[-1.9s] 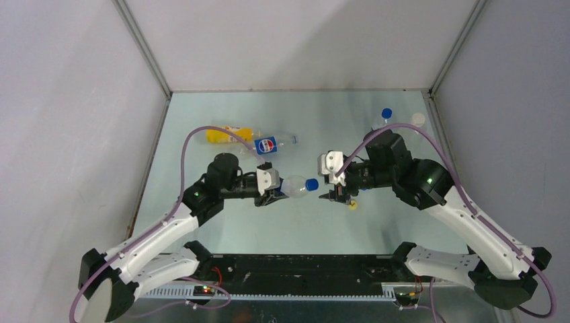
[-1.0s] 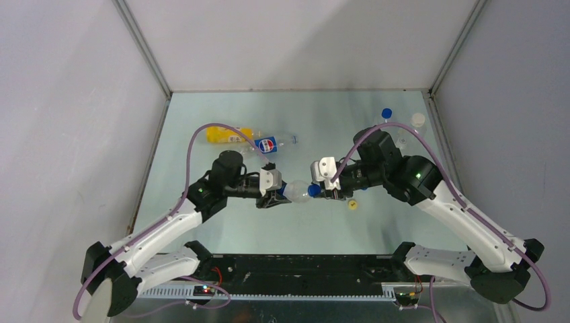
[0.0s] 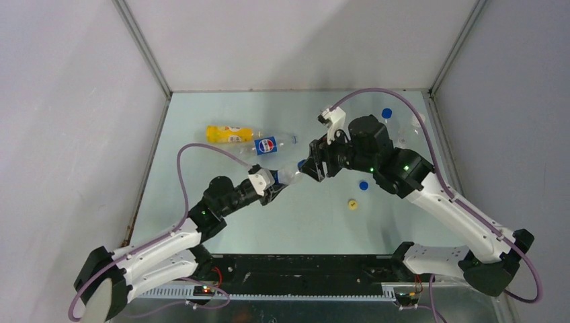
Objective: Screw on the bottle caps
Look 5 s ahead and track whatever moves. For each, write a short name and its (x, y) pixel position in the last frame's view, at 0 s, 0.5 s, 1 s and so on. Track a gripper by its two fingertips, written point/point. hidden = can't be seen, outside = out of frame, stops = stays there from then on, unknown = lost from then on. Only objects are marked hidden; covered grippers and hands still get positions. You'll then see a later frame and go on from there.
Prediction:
clear Pepsi bottle: (283, 176) (284, 173) (285, 170) (291, 166) (329, 154) (367, 154) stops
blue bottle cap: (302, 165) (302, 158) (302, 152) (306, 147) (333, 135) hidden hidden hidden hidden hidden (376, 135)
robot's left gripper: (284, 173)/(289, 182) (287, 169)/(293, 177) (291, 168)/(296, 176) (289, 166)/(296, 175) (261, 154)/(282, 172) (232, 144)/(257, 158) (236, 146)/(260, 160) (238, 147)/(261, 162) (239, 148)/(262, 162) (235, 154)/(259, 166) (239, 144)/(263, 155)
robot's right gripper: (300, 167)/(312, 157) (299, 153)/(313, 144) (296, 157)/(306, 150) (298, 152)/(304, 148) (337, 135)/(345, 132) (371, 133)/(380, 132) (372, 135)/(381, 134) (370, 136)/(383, 135) (369, 135)/(388, 134) (375, 135)/(405, 131) (376, 148)/(407, 140)

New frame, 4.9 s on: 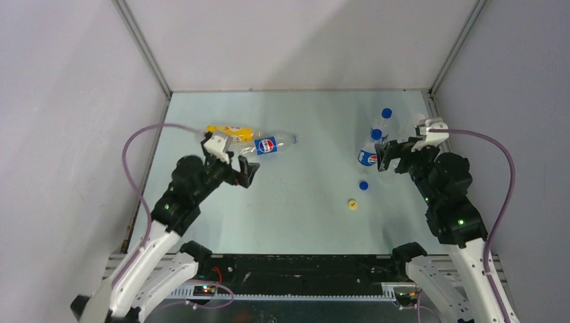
clear Pepsi bottle: (268, 145) (268, 145) (268, 145) (270, 154) (275, 182) (279, 195) (283, 205) stops
robot's left gripper: (235, 153)/(258, 163) (252, 132)/(272, 146) (262, 132)/(273, 150) (266, 147)/(274, 160) (270, 189)/(278, 198) (273, 205)/(281, 212) (279, 211)/(288, 218) stops
robot's right gripper: (377, 144)/(408, 137) (368, 158)/(396, 147) (361, 167)/(387, 153) (358, 168)/(382, 154) (347, 173)/(369, 164) (356, 179)/(375, 184) (360, 182)/(373, 190) (361, 185)/(372, 192) (361, 184)/(371, 191) (363, 182)/(371, 188) (350, 185)/(357, 187)

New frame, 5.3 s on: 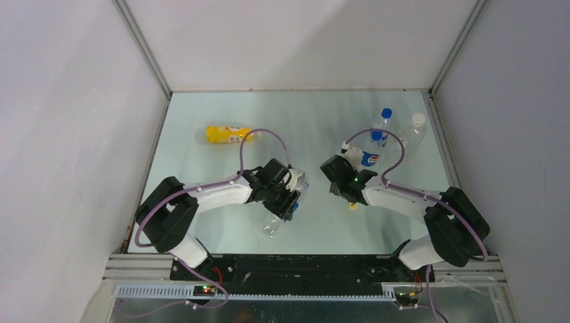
clear Pepsi bottle: (286, 205) (283, 206) (280, 206) (279, 205) (278, 204) (280, 197) (283, 184) (287, 178) (290, 187) (292, 193) (293, 196)
blue bottle cap: hidden hidden (338, 219) (339, 218) (339, 218) (338, 208) (336, 192) (334, 181) (328, 187) (324, 191) (323, 196)
robot's left gripper: (280, 211)/(290, 218) (273, 208)/(288, 217) (271, 206)/(287, 216) (271, 206)/(286, 215) (271, 206)/(285, 214) (274, 203)/(283, 209) (278, 180)/(284, 187) (282, 178)/(286, 189) (286, 187)/(287, 197) (289, 192)/(289, 202) (286, 196)/(286, 205)
robot's right gripper: (337, 186)/(343, 187) (332, 209)/(339, 208) (333, 216)/(346, 214) (332, 217)/(344, 214) (336, 217)/(342, 216) (334, 205)/(340, 203) (333, 183)/(338, 178) (332, 184)/(333, 175) (326, 193)/(325, 183) (323, 195)/(322, 185) (322, 200)/(320, 191)

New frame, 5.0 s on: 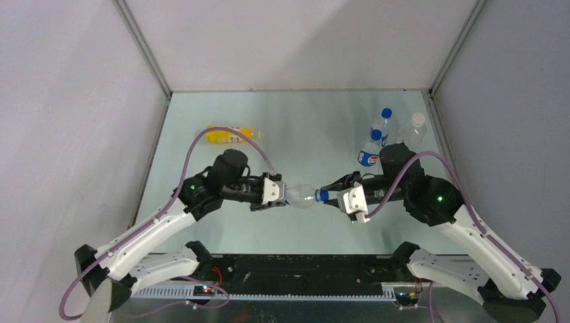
blue bottle cap: (323, 195) (325, 201) (324, 201) (321, 192) (316, 182) (316, 182) (315, 181) (320, 187) (321, 191) (321, 193) (319, 188)
robot's left gripper: (286, 195)/(286, 204) (289, 202)/(288, 211) (292, 207)/(291, 215) (289, 197)/(290, 206) (284, 182)/(287, 190) (280, 183)/(283, 191) (288, 186)/(291, 193) (293, 199)/(294, 206) (294, 204)/(294, 211) (295, 203)/(295, 211) (291, 194)/(293, 201)
robot's right gripper: (322, 199)/(320, 191) (323, 204)/(321, 196) (324, 206)/(321, 198) (316, 198)/(315, 189) (309, 176)/(313, 171) (307, 172)/(313, 172) (311, 171)/(328, 154) (327, 198)/(332, 165) (326, 200)/(326, 183) (323, 200)/(322, 186) (319, 189)/(322, 181)

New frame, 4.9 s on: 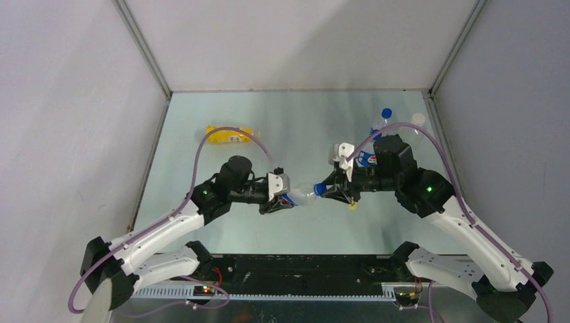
clear Pepsi bottle: (295, 196) (291, 188) (290, 185) (295, 195) (297, 200) (295, 194) (292, 185) (291, 182) (296, 193) (299, 200) (297, 196)
blue bottle cap: (320, 189) (315, 180) (315, 178) (321, 192) (323, 196) (321, 192) (318, 181) (317, 177) (321, 190) stops
robot's left gripper: (293, 198)/(294, 206) (282, 179)/(285, 186) (281, 184)/(283, 191) (292, 198)/(292, 206) (293, 200)/(293, 208) (291, 199)/(291, 207) (283, 182)/(286, 189) (279, 179)/(281, 186) (292, 196)/(292, 204) stops
robot's right gripper: (321, 193)/(322, 184) (315, 178)/(320, 176) (324, 189)/(331, 169) (331, 207)/(328, 184) (327, 207)/(323, 190) (322, 202)/(321, 193) (317, 178)/(321, 175) (321, 178)/(329, 164) (330, 203)/(328, 179) (327, 207)/(324, 190) (323, 197)/(323, 193)

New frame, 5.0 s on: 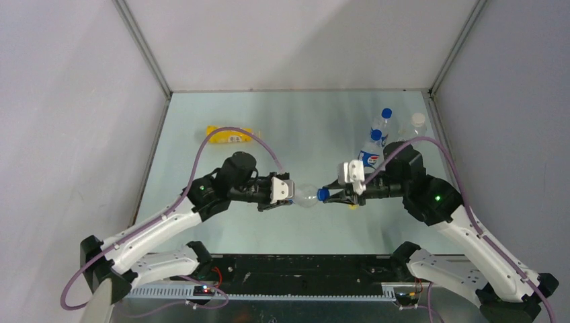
clear Pepsi bottle: (297, 195) (291, 178) (289, 178) (295, 190) (299, 197) (298, 199) (298, 198) (297, 197) (293, 190) (294, 186) (296, 185)
blue bottle cap: (323, 194) (317, 175) (314, 174) (319, 184) (322, 191) (322, 193) (321, 193) (321, 192) (318, 185) stops
robot's left gripper: (292, 194)/(292, 202) (284, 171)/(286, 177) (283, 174)/(285, 181) (295, 194)/(295, 202) (295, 200)/(294, 207) (294, 202)/(293, 209) (294, 201)/(293, 208) (294, 200)/(293, 207) (289, 187)/(290, 195) (285, 176)/(287, 182) (293, 182)/(296, 189)
robot's right gripper: (322, 195)/(322, 191) (316, 174)/(319, 173) (320, 179)/(328, 163) (333, 202)/(332, 180) (327, 202)/(324, 184) (323, 199)/(322, 189) (322, 198)/(321, 187) (321, 197)/(321, 187) (317, 188)/(320, 181) (315, 174)/(319, 173) (311, 171)/(323, 162)

